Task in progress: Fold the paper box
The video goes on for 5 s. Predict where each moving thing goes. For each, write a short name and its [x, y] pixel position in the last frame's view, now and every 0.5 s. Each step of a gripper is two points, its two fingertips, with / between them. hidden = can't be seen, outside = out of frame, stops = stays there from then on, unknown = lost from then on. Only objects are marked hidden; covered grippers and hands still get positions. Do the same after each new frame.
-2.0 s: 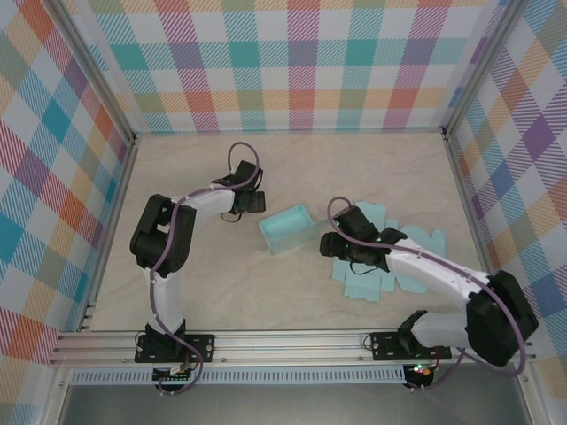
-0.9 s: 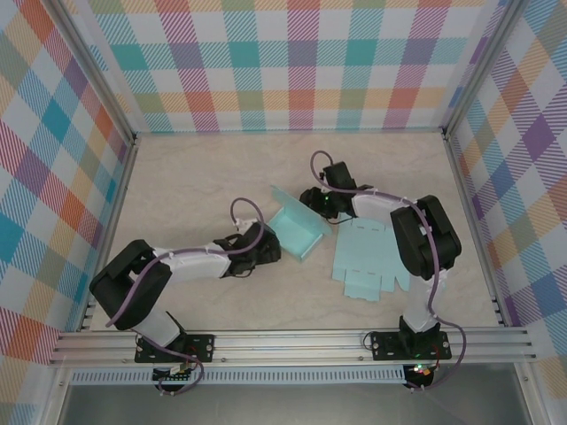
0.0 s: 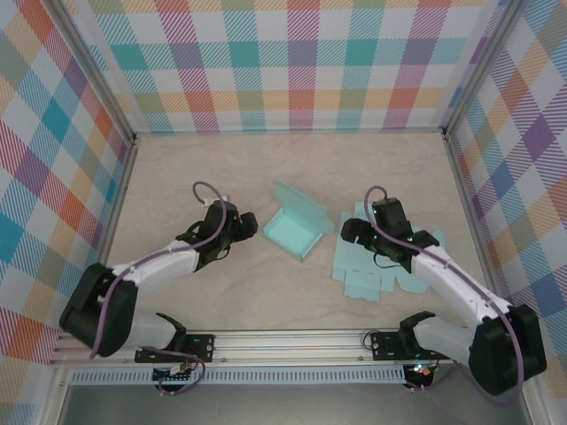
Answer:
light blue paper box: [299, 223] [299, 223] [296, 228] [291, 227] [287, 226] [284, 226] [283, 225] [281, 223] [278, 218] [277, 207] [275, 204]
robot's left gripper: [227, 226]/[249, 220] [261, 217]/[278, 214] [268, 237]/[284, 235] [252, 244]/[270, 240] [211, 219]/[240, 217] [231, 209]/[255, 216] [241, 206]/[255, 211] [248, 209]/[252, 210] [253, 208]/[253, 208] [250, 196]/[250, 196] [250, 192]/[250, 192]
robot's right gripper: [347, 230]/[371, 239] [321, 242]/[341, 248] [302, 238]/[319, 244] [296, 224]/[315, 230] [309, 213]/[335, 210] [303, 210]/[323, 201] [303, 209]/[317, 202] [304, 210]/[312, 206] [306, 206]/[309, 205] [295, 187]/[299, 186] [292, 189]/[297, 188]

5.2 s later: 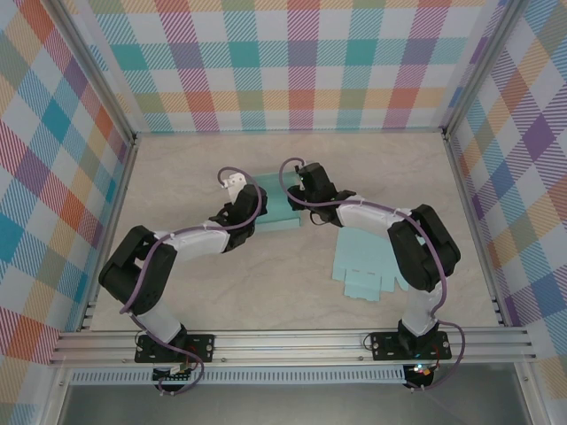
light blue paper box: [275, 203] [272, 208] [270, 215] [268, 222] [268, 221] [271, 219] [271, 221] stops
robot's left gripper: [248, 195]/[248, 195] [247, 201]/[247, 201] [245, 208]/[245, 208] [242, 216]/[242, 216] [244, 219]/[244, 219] [248, 219]/[249, 219] [238, 225]/[251, 222] [221, 232]/[238, 225] [220, 225]/[241, 222] [219, 211]/[239, 215] [228, 215]/[247, 220]
robot's right gripper: [291, 194]/[296, 193] [291, 202]/[295, 201] [290, 208]/[293, 207] [289, 215]/[293, 215] [287, 217]/[291, 216] [287, 215]/[290, 214] [291, 219]/[296, 218] [295, 228]/[308, 227] [299, 214]/[317, 210] [300, 209]/[316, 200] [293, 208]/[305, 199]

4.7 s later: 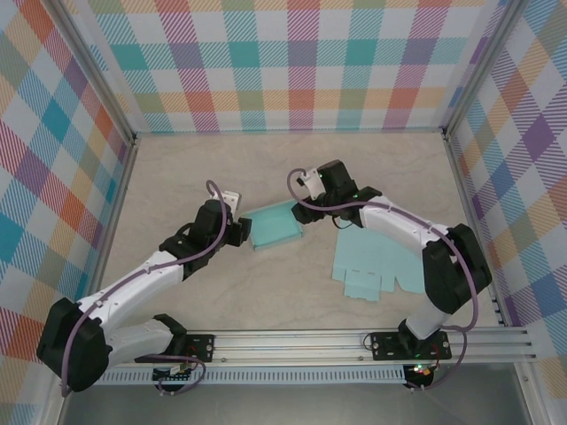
light blue paper box: [274, 225] [274, 225] [273, 222] [273, 215] [279, 207] [280, 202] [280, 206] [279, 210] [278, 212] [277, 215] [276, 217]
robot's left gripper: [225, 215]/[244, 220] [231, 212]/[246, 214] [240, 214]/[245, 215] [246, 211]/[246, 211] [255, 202]/[255, 202] [256, 196]/[257, 196] [257, 200]/[257, 200] [258, 209]/[259, 209] [258, 223]/[266, 223] [238, 227]/[260, 225] [232, 189]/[251, 185]
robot's right gripper: [296, 210]/[311, 200] [293, 208]/[304, 201] [294, 207]/[299, 204] [292, 204]/[293, 204] [297, 193]/[298, 193] [297, 190]/[297, 190] [296, 193]/[297, 193] [299, 199]/[300, 199] [299, 205]/[299, 205] [296, 207]/[297, 207] [295, 212]/[297, 211]

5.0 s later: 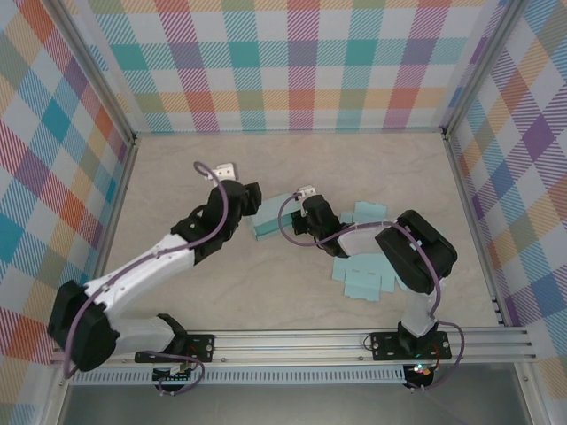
light blue paper box: [276, 217] [281, 219] [285, 222] [287, 222] [287, 221] [286, 223] [285, 225] [284, 226] [275, 222] [272, 220] [277, 219]
robot's left gripper: [231, 189]/[251, 186] [260, 205]/[266, 205] [265, 206]/[271, 206] [266, 206]/[271, 205] [266, 206]/[271, 205] [262, 208]/[269, 207] [244, 211]/[253, 209] [253, 219]/[261, 218] [249, 217]/[252, 216] [247, 217]/[250, 216] [230, 213]/[253, 211]
robot's right gripper: [295, 212]/[297, 211] [290, 215]/[298, 212] [286, 234]/[312, 223] [296, 234]/[323, 225] [302, 211]/[325, 209] [303, 228]/[323, 228] [299, 229]/[324, 230] [298, 222]/[323, 228] [290, 224]/[309, 231] [283, 219]/[293, 224] [287, 219]/[294, 226]

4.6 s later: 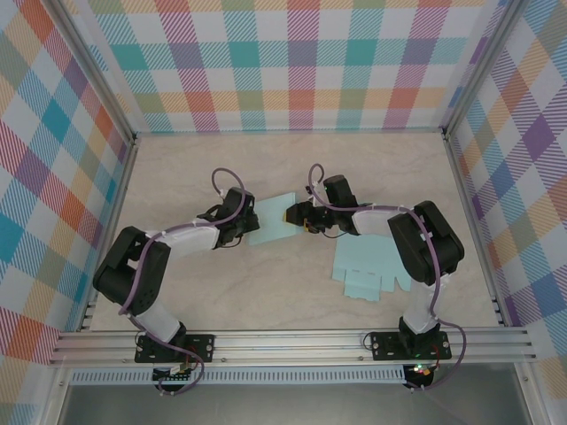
light blue paper box: [272, 220] [279, 218] [285, 217] [285, 216] [284, 219] [279, 227] [276, 234] stops
robot's left gripper: [246, 218]/[250, 217] [231, 212]/[260, 216] [260, 221]/[278, 249] [268, 210]/[279, 232] [270, 219]/[275, 232] [265, 229]/[268, 241] [261, 240]/[264, 250] [262, 231]/[268, 254] [253, 204]/[268, 234] [201, 217]/[232, 221] [220, 231]/[241, 231]
robot's right gripper: [283, 219]/[292, 224] [292, 218]/[298, 225] [298, 216]/[303, 226] [299, 215]/[303, 225] [298, 215]/[303, 226] [300, 214]/[308, 231] [318, 213]/[331, 226] [315, 224]/[330, 229] [312, 218]/[327, 218] [304, 216]/[321, 211] [300, 221]/[314, 215]

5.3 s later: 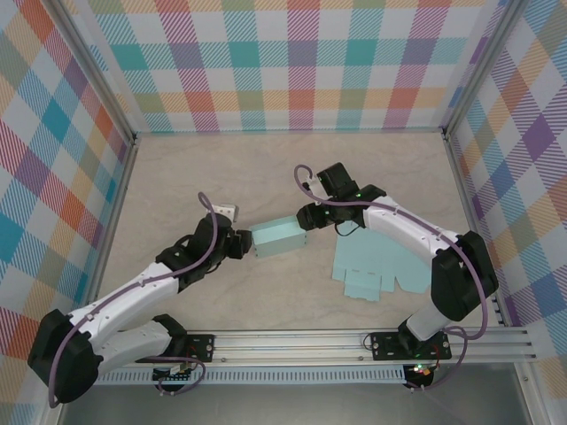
robot's left gripper: [231, 232]/[246, 234] [236, 226]/[247, 228] [244, 227]/[245, 227] [251, 229]/[251, 229] [250, 227]/[251, 227] [247, 229]/[248, 229] [249, 231]/[249, 231] [238, 228]/[257, 228] [234, 217]/[260, 212] [239, 225]/[258, 219] [242, 224]/[258, 218]
robot's right gripper: [301, 220]/[313, 216] [301, 220]/[311, 217] [302, 221]/[307, 219] [300, 223]/[304, 222] [302, 222]/[304, 222] [302, 223]/[302, 223] [302, 226]/[302, 226] [302, 225]/[302, 225] [301, 226]/[301, 226] [299, 228]/[303, 226] [294, 217]/[315, 213]

